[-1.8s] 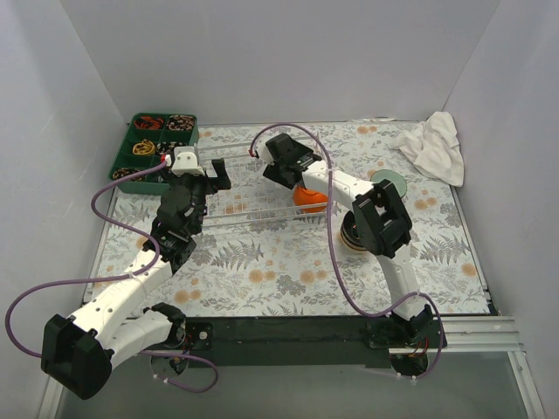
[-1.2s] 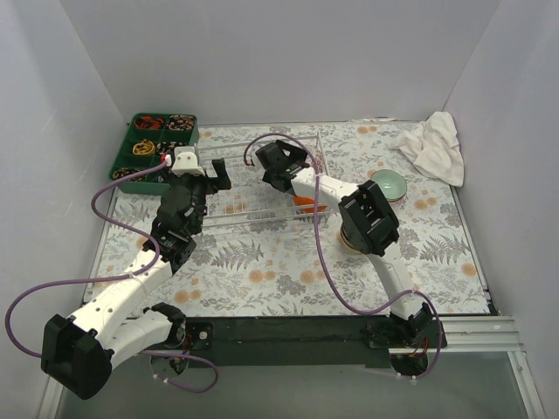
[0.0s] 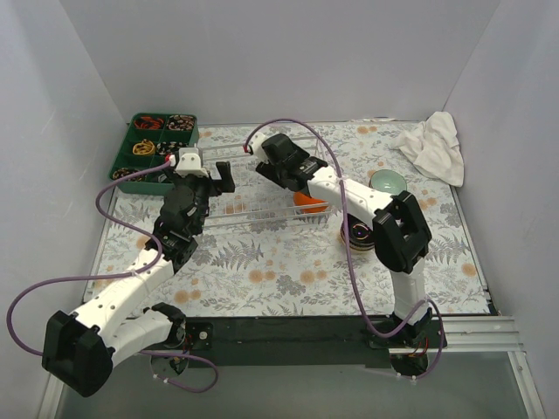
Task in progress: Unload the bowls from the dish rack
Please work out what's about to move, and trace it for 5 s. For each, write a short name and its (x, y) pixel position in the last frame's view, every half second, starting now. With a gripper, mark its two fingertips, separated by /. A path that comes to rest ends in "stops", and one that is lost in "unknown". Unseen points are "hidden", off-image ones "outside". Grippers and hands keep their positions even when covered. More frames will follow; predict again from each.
blue patterned bowl: hidden hidden (295, 176) (287, 183) (278, 189) (279, 191) (262, 185) (255, 183) (257, 180) (314, 166) (381, 154)
robot's left gripper: (193, 161)/(228, 161) (214, 166)/(246, 169) (237, 175)/(264, 181) (257, 182)/(274, 190) (266, 187)/(268, 188) (264, 185)/(266, 186) (244, 184)/(246, 184) (238, 182)/(240, 182) (235, 177)/(241, 177) (218, 161)/(249, 166) (217, 161)/(248, 166)
robot's right gripper: (283, 172)/(296, 154) (274, 176)/(292, 161) (292, 176)/(309, 167) (285, 185)/(296, 178) (286, 185)/(293, 179) (288, 188)/(297, 182) (283, 185)/(302, 177) (263, 179)/(282, 170) (275, 172)/(275, 172) (334, 155)/(334, 155) (404, 165)/(404, 165)

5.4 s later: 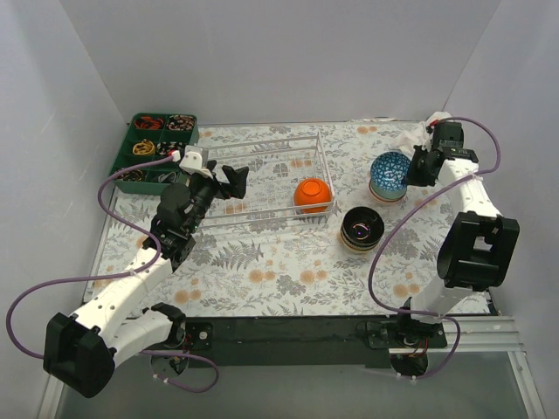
robot's right gripper: (405, 181)/(405, 181) (399, 190)/(403, 192) (403, 183)/(413, 187) (407, 191)/(408, 191) (381, 171)/(395, 173) (299, 184)/(315, 175) (305, 195)/(311, 189) (307, 187)/(307, 187) (296, 172)/(301, 168) (301, 188)/(321, 174) (301, 189)/(317, 179)

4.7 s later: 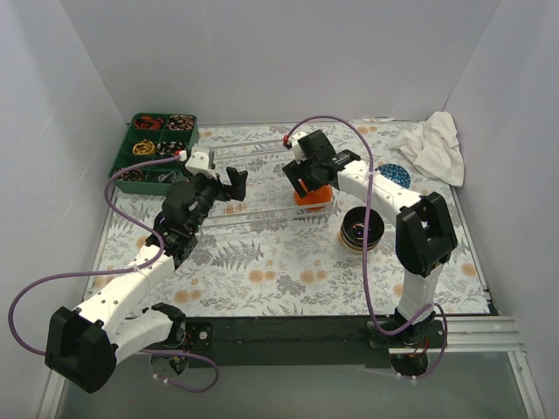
orange bowl with white interior: (313, 194) (311, 193) (305, 192) (292, 190) (286, 188) (282, 187) (276, 188) (267, 189) (264, 183) (269, 189) (294, 232)
robot's left gripper: (215, 164)/(247, 170) (215, 165)/(247, 171) (215, 165)/(247, 171) (216, 165)/(248, 172) (231, 172)/(259, 176) (243, 182)/(262, 173) (260, 192)/(266, 182) (265, 185)/(266, 182) (262, 180)/(263, 179) (276, 181)/(277, 181) (317, 258)/(319, 259)
robot's right gripper: (299, 191)/(318, 178) (301, 187)/(316, 178) (297, 182)/(312, 174) (284, 181)/(299, 174) (282, 181)/(296, 175) (280, 173)/(294, 168) (278, 177)/(291, 173) (274, 177)/(285, 173) (285, 174)/(298, 168) (322, 176)/(349, 168) (357, 188)/(390, 184)

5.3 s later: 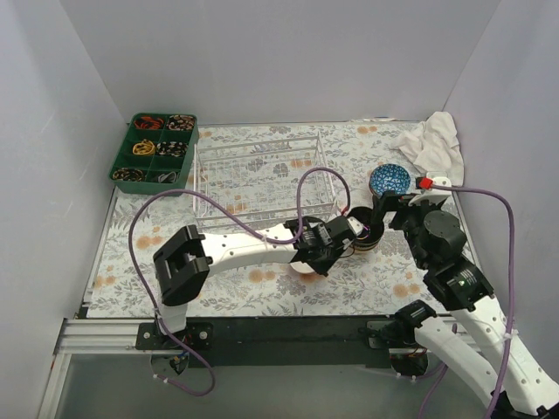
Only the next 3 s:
robot's left gripper: (322, 266)/(324, 267) (314, 254)/(334, 273) (310, 194)/(340, 207) (178, 157)/(210, 145) (125, 206)/(161, 195) (119, 233)/(154, 224) (115, 233)/(149, 223)
robot's right gripper: (375, 194)/(409, 193) (393, 199)/(429, 202) (392, 201)/(428, 203) (397, 203)/(434, 206) (414, 210)/(452, 215) (417, 220)/(454, 225) (410, 221)/(446, 226)

